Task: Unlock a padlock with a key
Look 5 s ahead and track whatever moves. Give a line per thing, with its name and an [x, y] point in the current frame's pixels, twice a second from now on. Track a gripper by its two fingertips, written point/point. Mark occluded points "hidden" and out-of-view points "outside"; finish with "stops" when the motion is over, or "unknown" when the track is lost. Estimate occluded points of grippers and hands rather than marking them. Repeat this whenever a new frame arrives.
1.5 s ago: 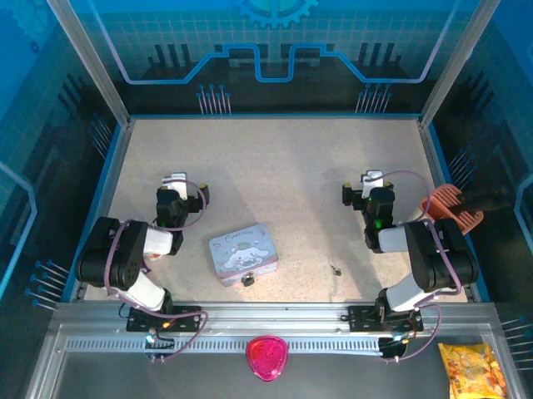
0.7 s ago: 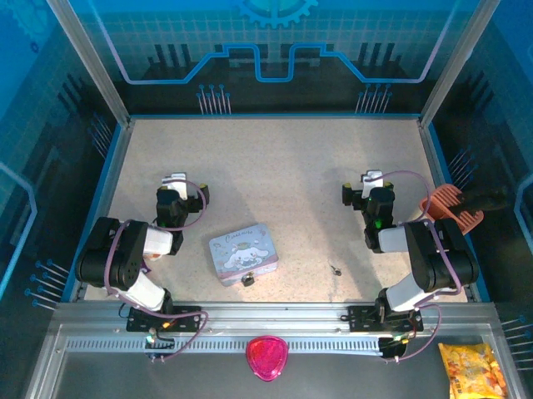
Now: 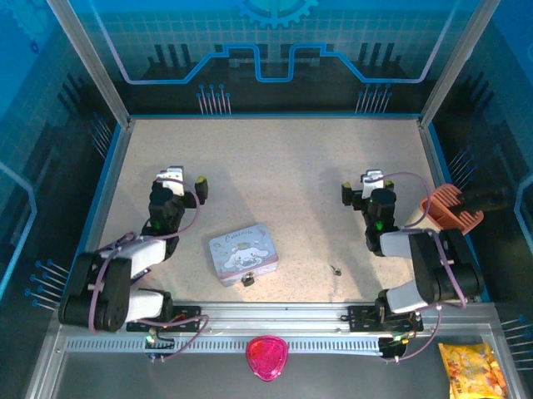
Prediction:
small metal key with ring: [336, 270] [336, 270] [336, 270] [336, 270] hidden hidden hidden hidden hidden hidden [319, 243]
robot's left gripper: [167, 177]/[197, 176] [147, 161]/[175, 147] [183, 199]/[211, 191] [211, 218]/[241, 217] [213, 221]/[242, 218] [212, 220]/[241, 218] [214, 218]/[243, 216] [214, 219]/[243, 216] [215, 218]/[244, 216] [221, 219]/[248, 215] [238, 224]/[261, 219]
robot's right gripper: [351, 182]/[380, 182] [360, 155]/[391, 158] [338, 207]/[367, 207] [332, 252]/[356, 255] [332, 266]/[351, 274] [333, 269]/[346, 277] [331, 270]/[342, 277] [335, 273]/[340, 275] [338, 273]/[338, 273] [328, 261]/[328, 261] [319, 245]/[319, 245]

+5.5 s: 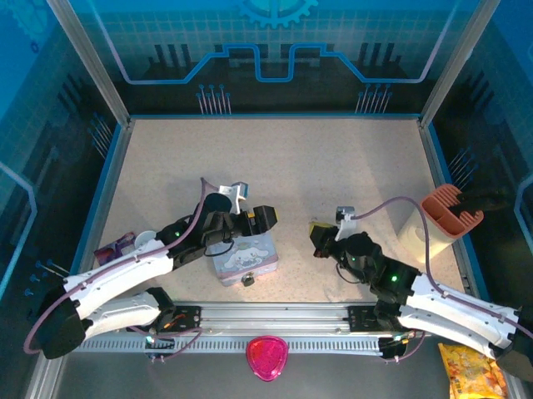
small metal key with ring: [312, 220] [299, 203] [290, 202] [287, 205] [288, 207] [289, 209] [300, 198] [307, 213] [309, 214] [311, 216] [312, 217]
robot's left gripper: [255, 214]/[275, 211] [273, 203]/[283, 210] [281, 209]/[286, 216] [284, 207]/[287, 212] [286, 208]/[288, 213] [287, 210]/[287, 210] [294, 192]/[294, 193] [299, 203]/[299, 203] [307, 205]/[307, 205] stops
robot's right gripper: [312, 223]/[313, 223] [299, 199]/[299, 199] [290, 204]/[290, 204] [287, 209]/[288, 209] [287, 212]/[288, 212] [291, 212]/[293, 212] [323, 208]/[331, 214] [319, 223]/[323, 230] [318, 218]/[319, 224] [316, 218]/[317, 223] [316, 218]/[316, 221]

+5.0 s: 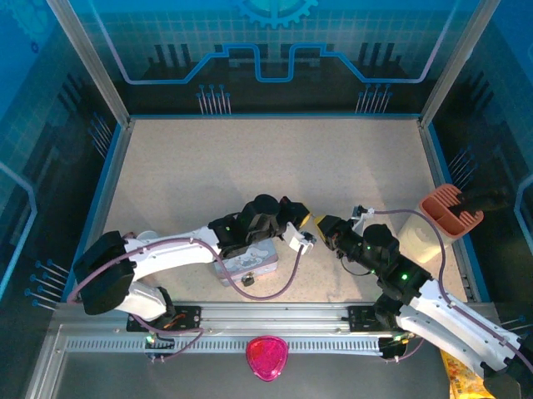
small metal key with ring: [312, 217] [314, 214] [313, 212] [306, 209] [307, 207] [306, 206] [306, 205] [307, 206] [310, 209] stops
robot's left gripper: [308, 208]/[308, 208] [307, 203]/[306, 212] [273, 171]/[289, 187] [286, 191]/[299, 194] [295, 196]/[304, 197] [299, 198]/[303, 198] [300, 196]/[300, 196] [301, 194]/[301, 194] [307, 199]/[307, 199] [306, 200]/[306, 200] [298, 200]/[302, 202]
robot's right gripper: [316, 218]/[316, 220] [317, 217]/[317, 218] [317, 215]/[317, 215] [309, 214]/[309, 214] [309, 211]/[309, 210] [307, 209]/[307, 209] [308, 211]/[310, 210] [314, 214]/[318, 211] [312, 206]/[314, 205] [311, 209]/[311, 208] [310, 211]/[310, 211]

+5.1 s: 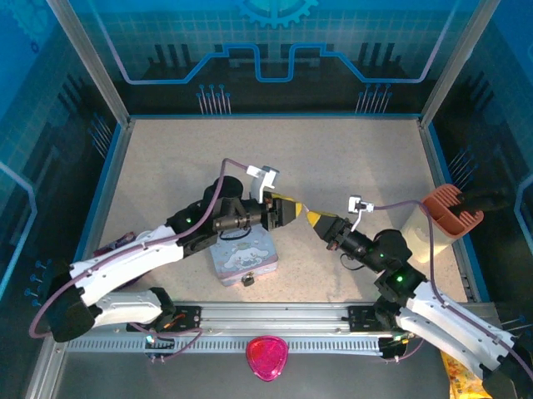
small metal key with ring: [307, 210] [319, 223] [321, 226] [324, 229] [325, 232] [325, 235] [325, 238] [325, 239] [325, 240] [324, 244] [322, 249]
light blue cartoon tin box: [243, 254] [243, 254] [247, 249] [251, 244] [257, 233] [263, 218] [270, 203] stops
small metal padlock: [247, 280] [247, 280] [252, 277] [256, 273] [262, 262] [269, 245] [277, 229] hidden hidden hidden hidden
robot's left gripper: [290, 198]/[298, 201] [225, 213]/[245, 216] [205, 267]/[227, 270] [218, 271]/[238, 275] [235, 245]/[252, 249] [241, 218]/[259, 222] [252, 236]/[269, 238] [262, 235]/[280, 234] [266, 229]/[280, 227] [272, 223]/[279, 222] [277, 222]/[280, 222]
robot's right gripper: [310, 212]/[310, 212] [322, 224]/[322, 224] [326, 230]/[327, 230] [327, 230]/[327, 230] [328, 233]/[329, 233] [329, 237]/[329, 237] [327, 239]/[327, 239] [329, 241]/[329, 241] [329, 241]/[329, 241] [326, 244]/[326, 244] [326, 250]/[326, 250]

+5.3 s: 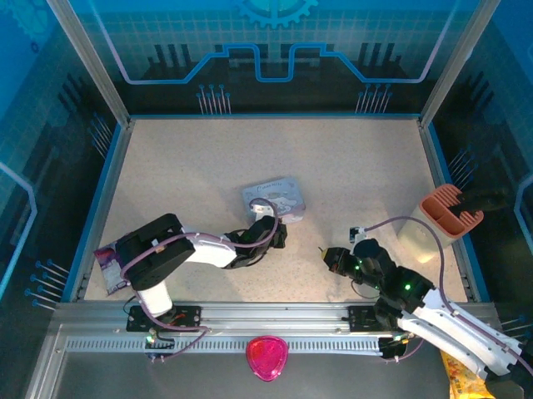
small metal key with ring: [321, 251] [314, 250] [307, 249] [303, 245] [301, 243] [301, 242] [301, 241] [301, 240] [300, 239] [299, 236] [299, 234]
light blue cartoon tin box: [274, 203] [281, 205] [288, 208] [291, 211] [292, 213] [294, 215] [296, 217] [296, 218] [294, 215] stops
robot's left gripper: [279, 225]/[282, 225] [287, 229]/[289, 229] [294, 228]/[296, 227] [294, 228]/[296, 228] [294, 229]/[296, 229] [295, 228]/[296, 228] [295, 228]/[296, 227] [294, 228]/[296, 227] [292, 226]/[293, 225] stops
robot's right gripper: [324, 253]/[325, 253] [317, 255]/[317, 255] [309, 251]/[310, 251] [306, 247]/[306, 247] [304, 246]/[304, 246] [304, 245]/[304, 245] [304, 244]/[304, 244] [304, 243]/[304, 243] [301, 241]/[301, 241] [301, 237]/[301, 238] [301, 236]/[301, 236]

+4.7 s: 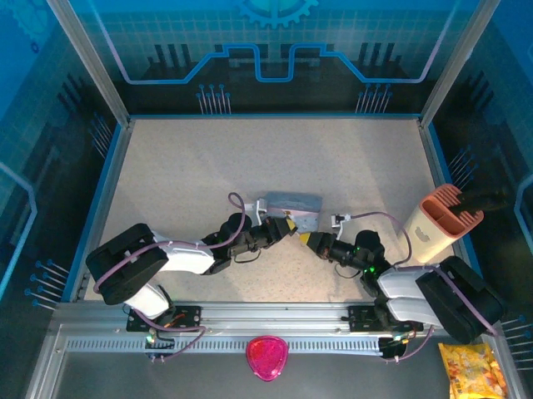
small metal key with ring: [300, 234] [299, 233] [299, 232] [300, 232] [301, 232] [301, 231] [300, 228] [299, 224] stops
light blue cartoon tin box: [293, 213] [293, 212] [293, 210] [295, 210] [296, 210] [295, 209] [290, 207] stops
robot's right gripper: [302, 236]/[302, 236] [301, 236]/[301, 236] [300, 234]/[300, 234] [301, 234]/[301, 235] [303, 234]/[303, 234] [304, 232]/[305, 232] [303, 228]/[303, 228] [302, 224]/[302, 224] [305, 218]/[305, 218] [305, 218]/[305, 218] [300, 222]/[300, 222]

